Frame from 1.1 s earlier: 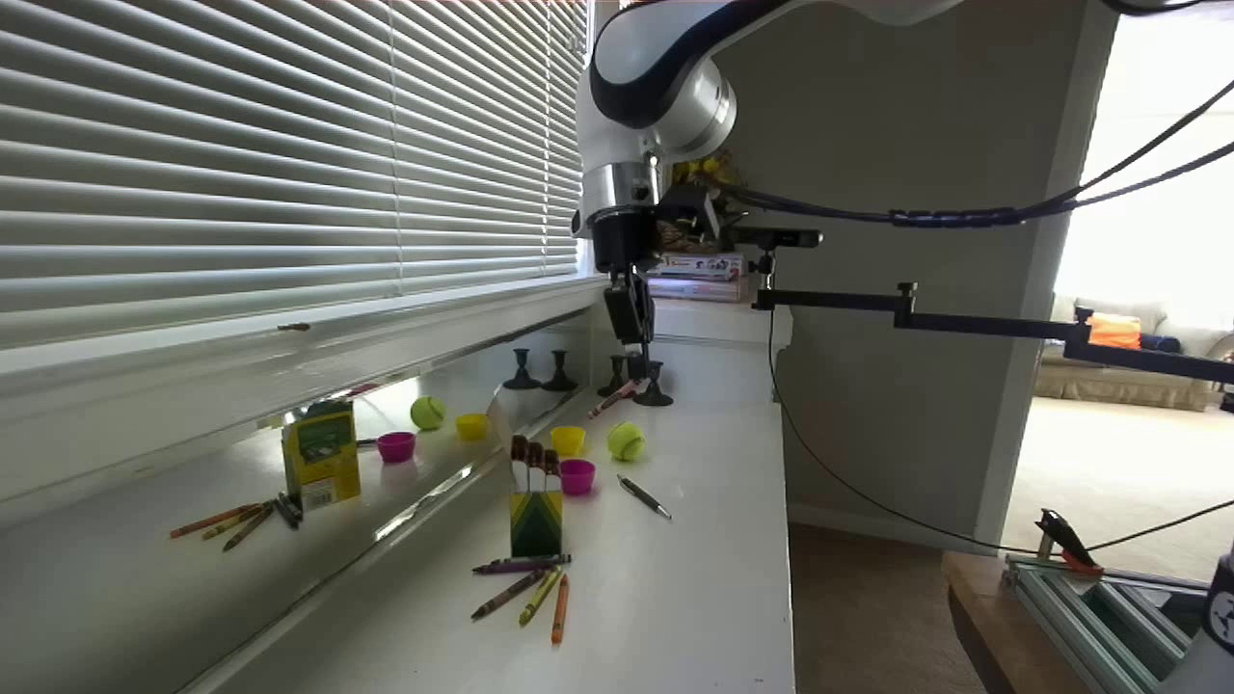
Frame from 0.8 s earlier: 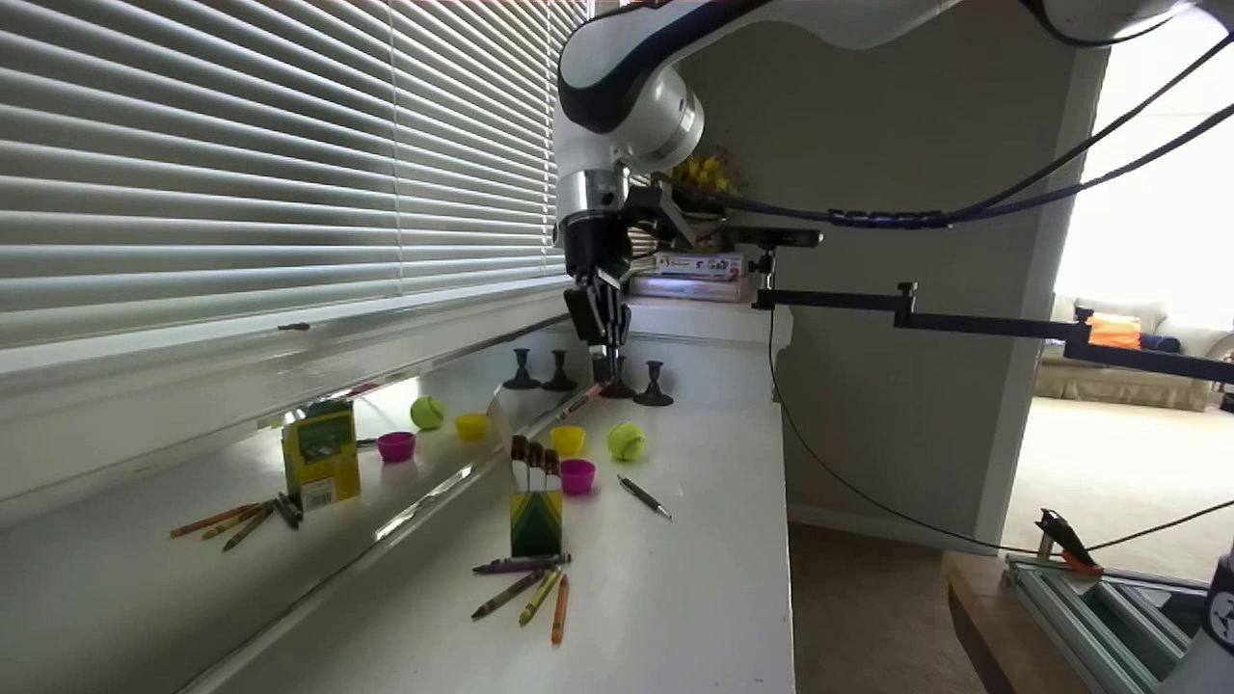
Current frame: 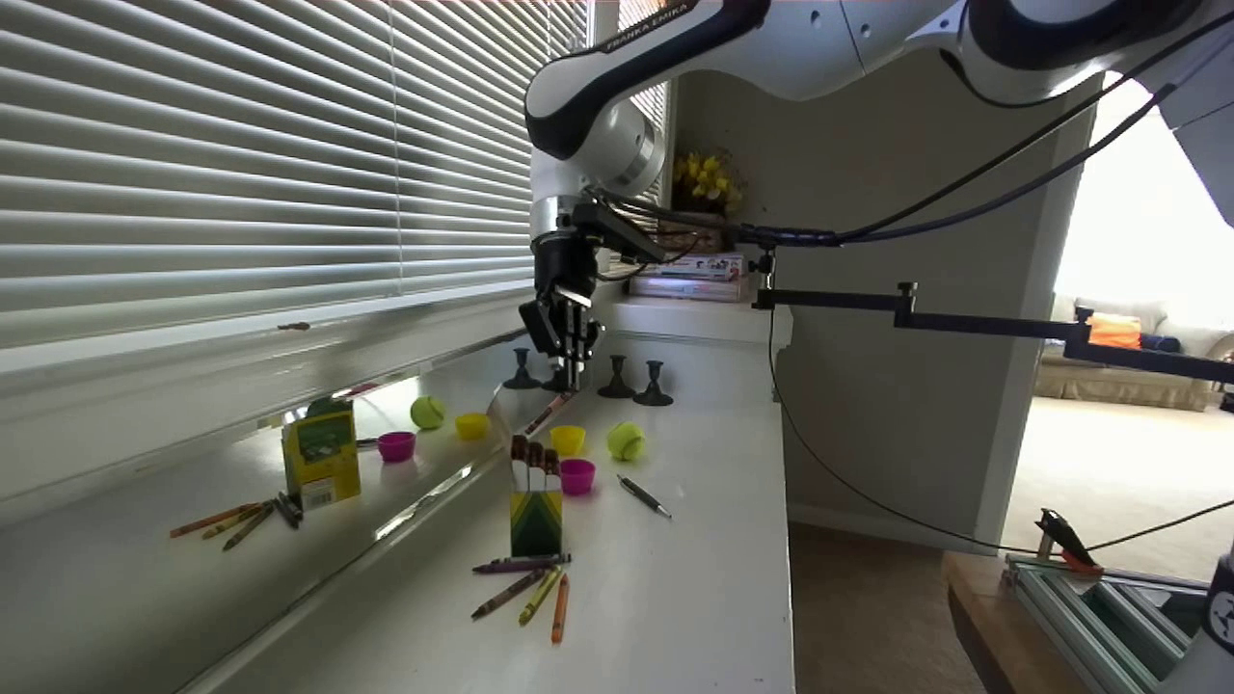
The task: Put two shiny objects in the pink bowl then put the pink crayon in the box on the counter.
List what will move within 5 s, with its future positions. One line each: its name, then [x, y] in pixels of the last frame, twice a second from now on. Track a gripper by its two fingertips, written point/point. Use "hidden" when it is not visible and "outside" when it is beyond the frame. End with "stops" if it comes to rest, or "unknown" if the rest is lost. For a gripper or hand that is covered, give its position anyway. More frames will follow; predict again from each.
pink crayon: [546, 414] [542, 416] [540, 416] [537, 423] [530, 436] stops
gripper: [573, 394]/[568, 394] [561, 401]/[556, 400] [559, 401]/[554, 400] [557, 409]/[551, 408] [550, 419]/[544, 418] [547, 422]/[538, 421] [553, 417]/[512, 411] [553, 389]/[492, 379] [563, 363]/[512, 363] [576, 373]/[530, 376] [569, 383]/[527, 391]

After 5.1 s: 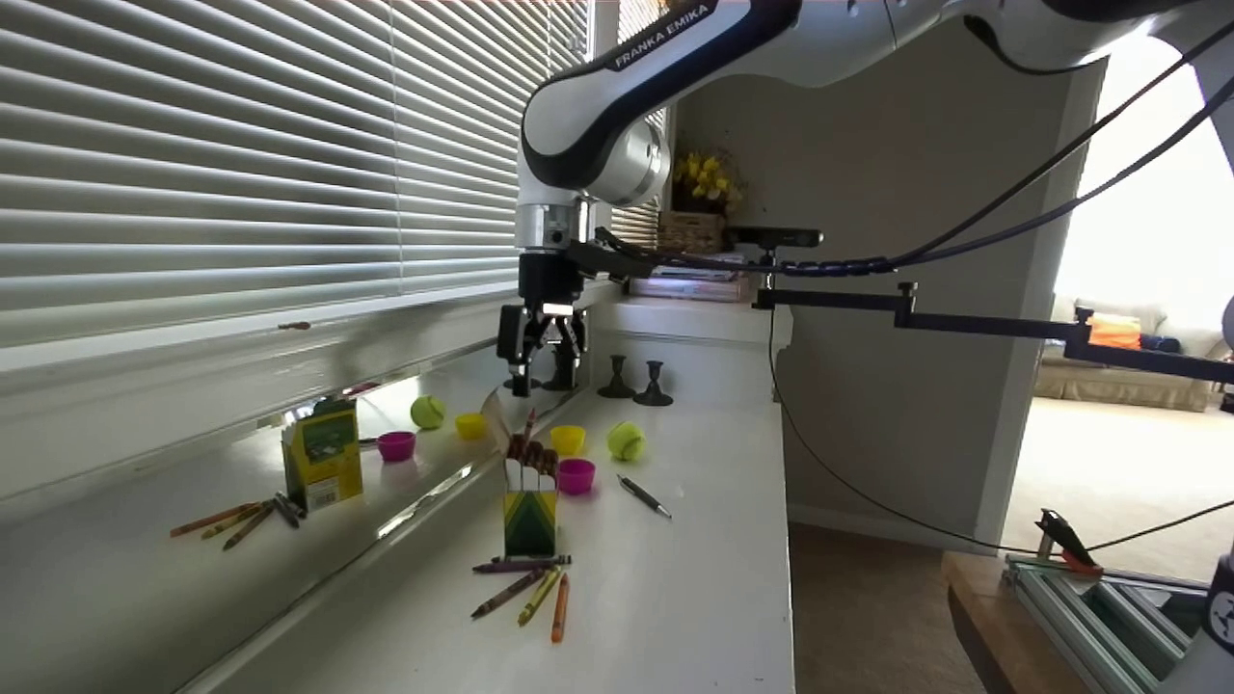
gripper: [567, 387]/[525, 397] [544, 408]/[511, 423] [534, 425]/[521, 432] [532, 411]/[529, 413] [538, 417]/[535, 419] [541, 428]/[538, 430] [538, 435]/[536, 438] [546, 423]/[535, 437] [584, 384]/[572, 408] [613, 358]/[589, 371] [615, 363]/[591, 376]

